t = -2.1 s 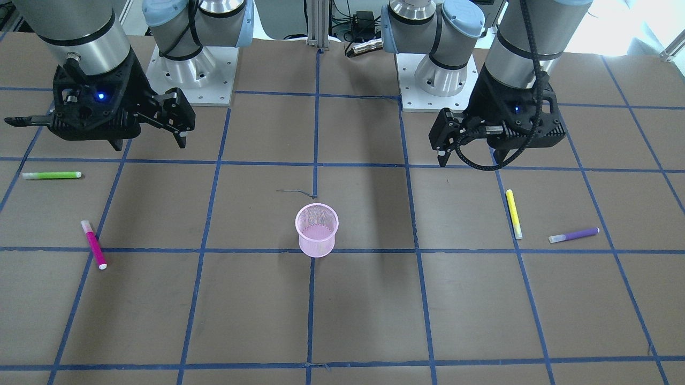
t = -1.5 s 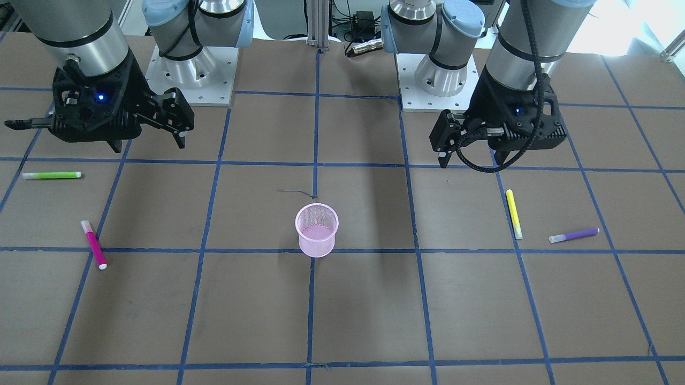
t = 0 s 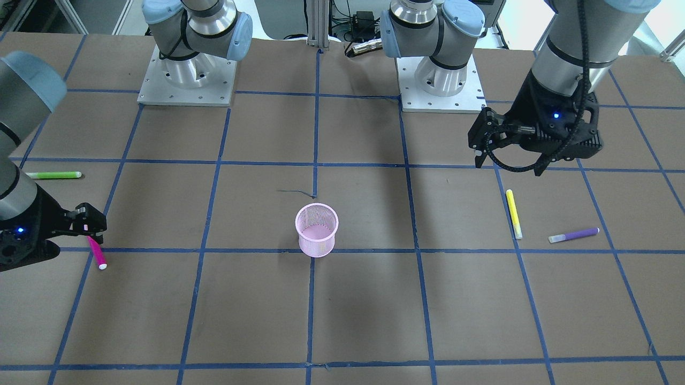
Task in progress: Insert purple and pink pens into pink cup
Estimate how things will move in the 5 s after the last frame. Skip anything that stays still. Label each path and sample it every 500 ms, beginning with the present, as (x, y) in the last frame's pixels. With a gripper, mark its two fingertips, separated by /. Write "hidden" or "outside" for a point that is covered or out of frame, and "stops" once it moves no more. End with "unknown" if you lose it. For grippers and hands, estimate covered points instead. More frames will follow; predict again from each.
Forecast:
pink pen: (93, 244) (93, 244) (93, 245) (91, 249) (90, 252) (102, 253) (191, 240) (312, 219) (326, 221) (326, 225) (326, 229)
purple pen: (574, 234) (574, 234) (574, 234) (574, 234) (574, 234) (574, 234) (574, 234) (574, 234) (581, 231) (589, 228) (589, 221)
robot's left gripper: (533, 173)/(480, 165) (591, 163)/(540, 142) (649, 148)/(604, 124) (657, 173)/(617, 145) (642, 205)/(610, 175) (630, 236)/(603, 206) (611, 250)/(591, 219) (603, 252)/(586, 223) (595, 243)/(590, 236) (602, 239)/(599, 234) (619, 222)/(616, 216)
robot's right gripper: (101, 240)/(49, 254) (112, 248)/(67, 267) (118, 253)/(78, 272) (111, 260)/(92, 269) (100, 266)/(92, 269) (103, 272)/(93, 276) (205, 261)/(195, 265) (332, 227)/(323, 231) (349, 226)/(341, 229) (342, 242)/(334, 245) (334, 242)/(326, 245)

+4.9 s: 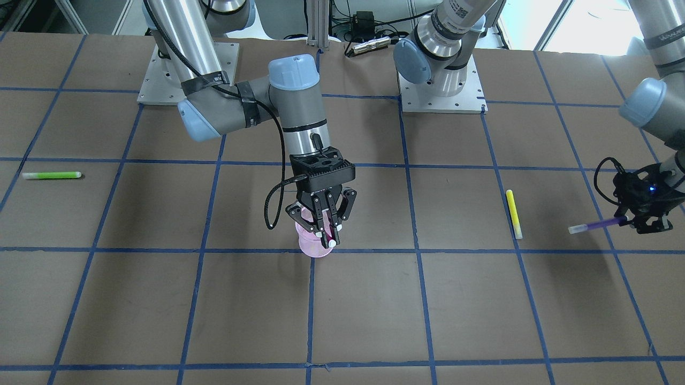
purple pen: (596, 225) (548, 202) (499, 180) (447, 168) (386, 184) (365, 194) (348, 203) (333, 211) (329, 214) (325, 217) (322, 219)
robot's left gripper: (619, 224)/(615, 219) (601, 192)/(597, 186) (543, 150)/(538, 144) (474, 155)/(469, 150) (413, 170)/(409, 165) (382, 178)/(378, 173) (369, 189)/(365, 184) (362, 194)/(359, 189) (358, 199)/(354, 194) (356, 202)/(352, 195) (361, 210)/(344, 187)
robot's right gripper: (336, 243)/(328, 245) (327, 242)/(297, 250) (232, 253)/(180, 259) (181, 167)/(126, 170) (186, 129)/(131, 133) (188, 142)/(133, 146) stops

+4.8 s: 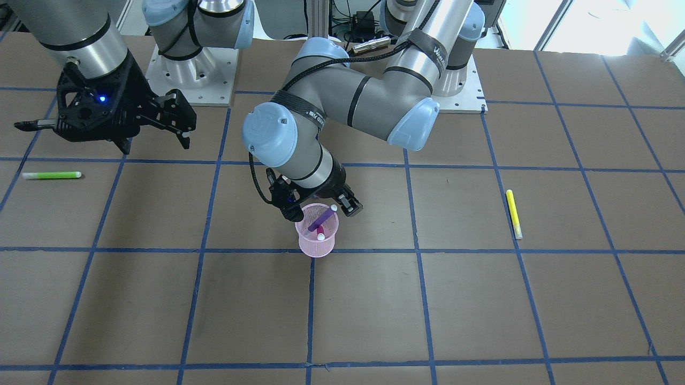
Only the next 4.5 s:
robot's left gripper: (357, 206)/(349, 194) (371, 204)/(347, 175) (423, 178)/(387, 156) (483, 151)/(435, 142) (504, 133)/(456, 132) (507, 134)/(455, 134) (507, 131)/(456, 132) stops
robot's right gripper: (186, 145)/(132, 150) (185, 145)/(131, 150) (184, 145)/(129, 150) (175, 143)/(119, 146) stops

